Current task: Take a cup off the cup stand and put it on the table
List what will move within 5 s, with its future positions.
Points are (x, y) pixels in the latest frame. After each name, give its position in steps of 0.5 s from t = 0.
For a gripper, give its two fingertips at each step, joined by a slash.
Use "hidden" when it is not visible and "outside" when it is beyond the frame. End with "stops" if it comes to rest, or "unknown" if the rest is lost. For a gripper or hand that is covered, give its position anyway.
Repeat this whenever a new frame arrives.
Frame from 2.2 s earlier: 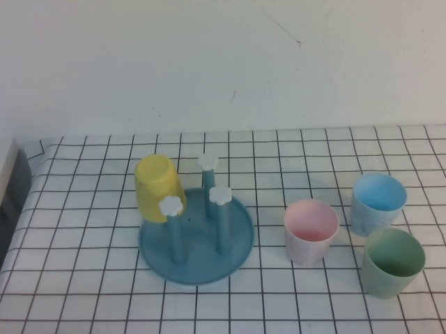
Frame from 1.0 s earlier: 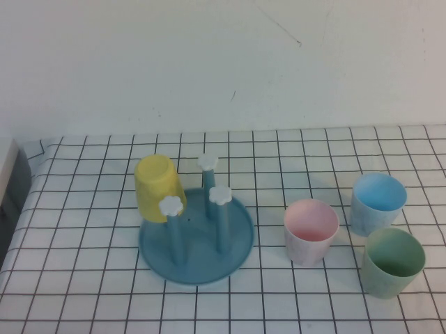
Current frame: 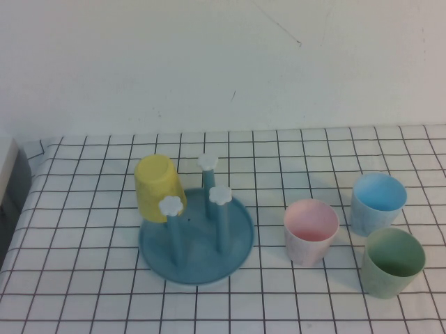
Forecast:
yellow cup: (159, 189) (159, 189) (159, 189) (159, 189) (159, 189) (159, 189) (159, 189) (165, 167) (176, 131) (292, 109) (407, 88)
robot's left gripper: outside outside outside (55, 276)/(55, 276) (100, 146)/(100, 146) (136, 145)/(164, 152) (137, 155)/(178, 168) (141, 174)/(175, 184) (149, 113)/(186, 120) (283, 53)/(316, 38) (402, 58)/outside

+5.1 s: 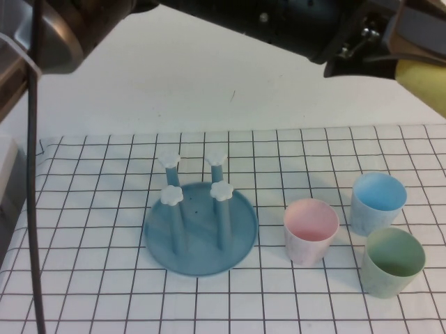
yellow cup: (430, 83) (443, 81) (445, 78) (434, 100) (421, 124) (344, 227) (310, 280) (310, 281) (313, 276) (308, 276) (303, 276)
robot's left gripper: (417, 65)/outside outside outside (308, 76)/(324, 74) (197, 77)/(197, 77) (133, 175)/(133, 175) (121, 258)/(121, 258) (125, 251)/(125, 251) (135, 194)/(135, 194) (129, 172)/(130, 172) (87, 217)/(87, 217)
robot's right gripper: outside outside outside outside outside (366, 246)/(366, 244) (316, 304)/(316, 302) (319, 295)/(320, 289) (316, 281)/(323, 257) (397, 213)/(397, 211) outside

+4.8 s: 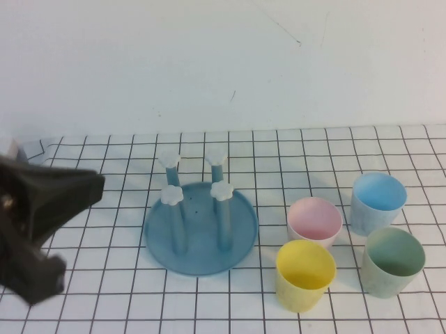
robot's left gripper: (100, 183)/(100, 183) (88, 267)/(88, 267) (80, 263)/(80, 263) (81, 267)/(81, 267) (34, 294)/(34, 294) outside outside stops

